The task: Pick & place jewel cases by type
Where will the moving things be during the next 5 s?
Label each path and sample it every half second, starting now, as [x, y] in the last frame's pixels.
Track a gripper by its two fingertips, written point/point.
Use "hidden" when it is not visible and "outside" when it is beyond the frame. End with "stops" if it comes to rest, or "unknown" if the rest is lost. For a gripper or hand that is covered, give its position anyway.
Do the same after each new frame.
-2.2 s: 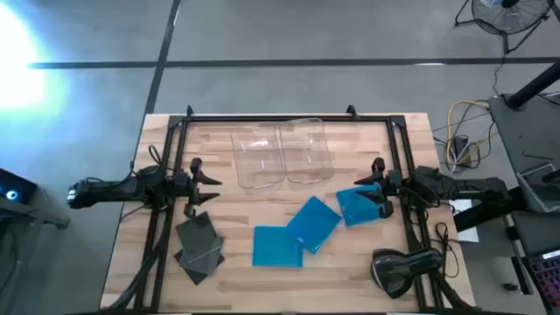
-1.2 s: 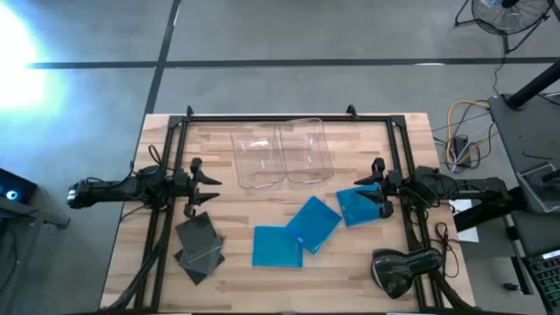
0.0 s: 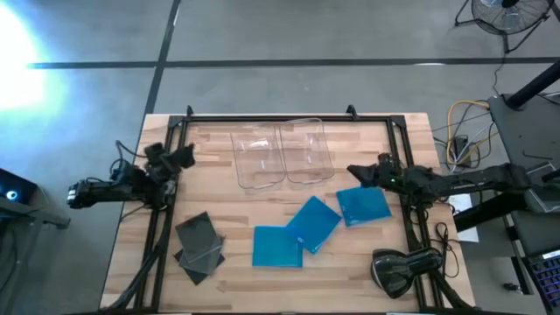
blue jewel case: [313, 224] [313, 224] [313, 224] [311, 223] [308, 221] [303, 217] [296, 213] [295, 212] [293, 212] stops
robot's left gripper: [197, 146]/[192, 148] [216, 164]/[213, 164] [233, 192]/[234, 195] [258, 188]/[259, 195] [280, 207]/[280, 215] [285, 215]/[285, 223] [282, 208]/[282, 216] [273, 200]/[274, 208] [270, 209]/[272, 216] [269, 208]/[271, 216] [265, 200]/[268, 208]
robot's right gripper: [348, 167]/[346, 169] [342, 222]/[347, 225] [324, 232]/[335, 234] [320, 234]/[331, 238] [312, 223]/[322, 228] [311, 212]/[319, 216] [307, 210]/[311, 212] [303, 219]/[309, 221] [300, 223]/[310, 227] [293, 216]/[303, 220] [293, 213]/[304, 216]

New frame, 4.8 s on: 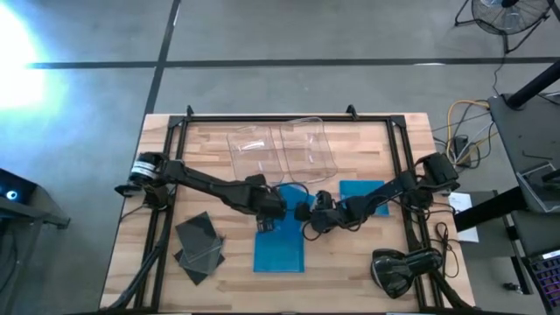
blue jewel case: [290, 211] [289, 211] [290, 210] [292, 208] [303, 190] [316, 141] [304, 157] [305, 160] [307, 160] stops
clear plastic bin: [255, 158] [255, 158] [252, 156] [249, 154] [247, 153] [247, 153] [247, 153] [247, 153] [255, 152] [263, 150] [267, 150]
robot's left gripper: [268, 198]/[270, 206] [263, 210]/[267, 217] [266, 208]/[270, 215] [269, 211]/[272, 219] [268, 198]/[271, 206] [243, 160]/[250, 166] [206, 160]/[214, 161] [205, 167]/[212, 165] [216, 148]/[222, 146] [234, 138]/[240, 138] [221, 130]/[228, 133]
robot's right gripper: [293, 211]/[303, 215] [294, 214]/[304, 217] [289, 214]/[297, 215] [289, 211]/[291, 211] [317, 195]/[318, 194] [324, 143]/[325, 143] [310, 155]/[313, 155] [318, 137]/[329, 131] [331, 134]/[342, 130] [326, 146]/[337, 141] [357, 183]/[366, 173]

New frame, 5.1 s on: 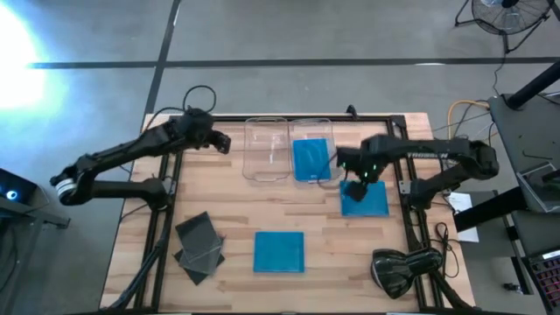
blue jewel case: [364, 199] [362, 200] [349, 208] [328, 225] [322, 227] [316, 228] [304, 226] [286, 222] [290, 227] stops
blue jewel case: [279, 252] [279, 252] [279, 252] [277, 252] [271, 253] [265, 255] [256, 257] [255, 258] [254, 258] [254, 258] [249, 259]
robot's left gripper: [220, 132]/[226, 134] [217, 140]/[223, 142] [220, 149]/[226, 151] [225, 175]/[229, 179] [235, 197]/[239, 202] [252, 208]/[255, 213] [259, 203]/[262, 209] [264, 212]/[268, 217] [265, 198]/[269, 203] [259, 215]/[262, 221] [264, 217]/[267, 223]
robot's right gripper: [358, 192]/[366, 182] [348, 211]/[355, 202] [330, 224]/[337, 217] [303, 240]/[308, 235] [304, 226]/[309, 216] [339, 233]/[347, 227] [320, 238]/[328, 237] [296, 241]/[300, 236] [305, 238]/[311, 231] [304, 230]/[312, 226] [301, 231]/[309, 227]

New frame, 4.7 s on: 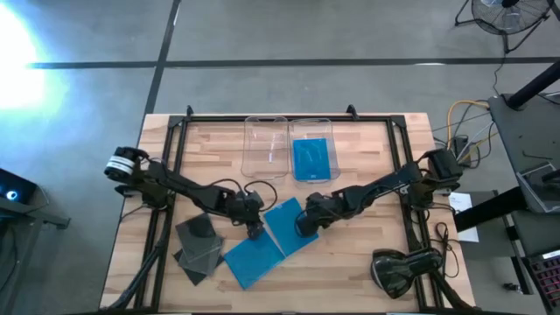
blue jewel case: [254, 258] [245, 260] [241, 261] [236, 264] stops
black jewel case: [202, 251] [197, 252] [194, 252] [191, 251] stops
black jewel case: [199, 258] [194, 260] [193, 261] [190, 264] stops
robot's right gripper: [303, 229]/[311, 225] [298, 236]/[305, 231] [293, 229]/[299, 224] [287, 230]/[294, 226] [291, 230]/[298, 227] [300, 232]/[309, 230] [288, 226]/[297, 224] [279, 213]/[286, 209] [294, 223]/[303, 219] [302, 232]/[312, 231] [286, 219]/[294, 217]

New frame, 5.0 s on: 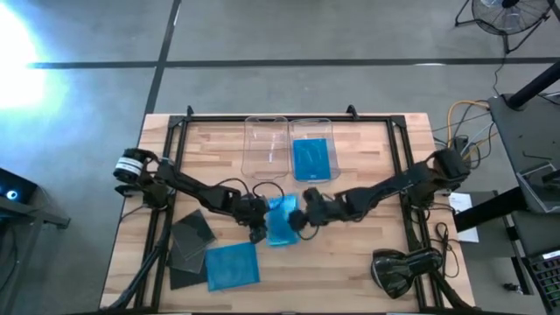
blue jewel case: [282, 220] [287, 228] [295, 206] [303, 183] [311, 160] stops
blue jewel case: [233, 266] [233, 266] [233, 266] [233, 266] [233, 266] [241, 255] [248, 244] [256, 233] [256, 233] [254, 231] [259, 223]
robot's left gripper: [262, 224]/[265, 230] [266, 223]/[269, 230] [253, 213]/[256, 220] [237, 220]/[239, 227] [231, 245]/[230, 254] [249, 256]/[244, 264] [269, 217]/[270, 224] [236, 207]/[238, 214] [236, 221]/[237, 228] [238, 227]/[238, 234] [243, 228]/[243, 236]
robot's right gripper: [286, 219]/[294, 217] [281, 224]/[289, 221] [302, 218]/[303, 217] [313, 153]/[316, 152] [331, 170]/[340, 162] [324, 201]/[334, 193] [323, 203]/[334, 198] [284, 239]/[293, 237] [267, 242]/[277, 242] [260, 228]/[270, 225] [254, 218]/[263, 215]

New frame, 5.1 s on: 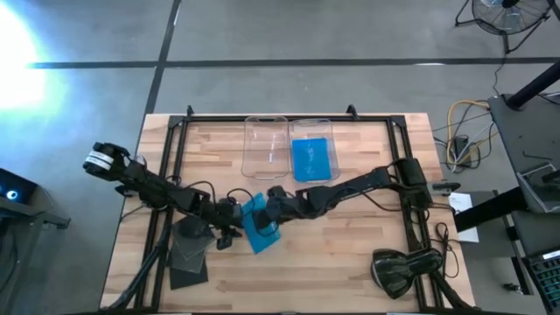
blue jewel case: [260, 223] [269, 221] [310, 145] [311, 157] stops
black jewel case: [193, 234] [193, 234] [193, 234] [193, 234] [193, 234] [214, 227] [238, 222] [240, 223] [244, 227] stops
robot's left gripper: [244, 227]/[243, 235] [235, 225]/[236, 232] [229, 206]/[232, 212] [213, 214]/[217, 219] [197, 218]/[200, 224] [219, 208]/[220, 216] [249, 191]/[252, 198] [220, 197]/[225, 202] [223, 208]/[227, 213] [230, 227]/[233, 233] [227, 229]/[229, 235]
robot's right gripper: [254, 220]/[264, 218] [272, 221]/[272, 221] [312, 150]/[314, 149] [314, 159]/[323, 156] [322, 168]/[333, 159] [301, 178]/[309, 166] [297, 190]/[307, 184] [285, 240]/[294, 234] [259, 251]/[268, 251] [257, 234]/[266, 236] [247, 222]/[256, 220]

